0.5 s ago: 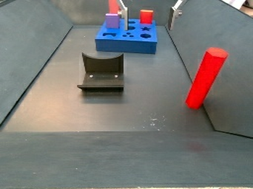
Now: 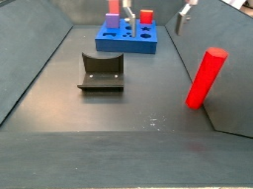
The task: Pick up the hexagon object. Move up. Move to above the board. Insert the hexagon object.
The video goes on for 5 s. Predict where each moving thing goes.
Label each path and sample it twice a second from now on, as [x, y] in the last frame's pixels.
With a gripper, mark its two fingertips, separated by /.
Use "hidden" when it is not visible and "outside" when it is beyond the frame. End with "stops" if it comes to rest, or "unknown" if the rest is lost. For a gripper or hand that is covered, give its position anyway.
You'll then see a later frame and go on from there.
red hexagonal peg: [206, 78] [206, 78] [206, 78] [206, 78] [206, 78] [209, 77] [207, 75] [206, 69] [207, 51] [201, 32] [196, 25]
gripper: [137, 35]/[175, 34] [157, 34]/[195, 32] [180, 47]/[219, 44] [198, 62]/[235, 58] [196, 70]/[232, 66] [206, 69]/[222, 67] [203, 67]/[219, 65] [201, 60]/[218, 59] [209, 42]/[226, 41] [196, 17]/[216, 18] outside

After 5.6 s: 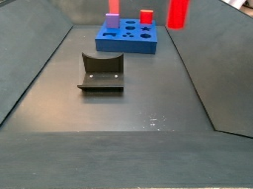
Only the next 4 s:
red hexagonal peg: [178, 13] [162, 4] hidden hidden [158, 8] [151, 13] [148, 17] stops
gripper: outside outside outside outside outside outside [144, 3]/[155, 3] [144, 7]/[155, 8] [142, 12]/[152, 12]

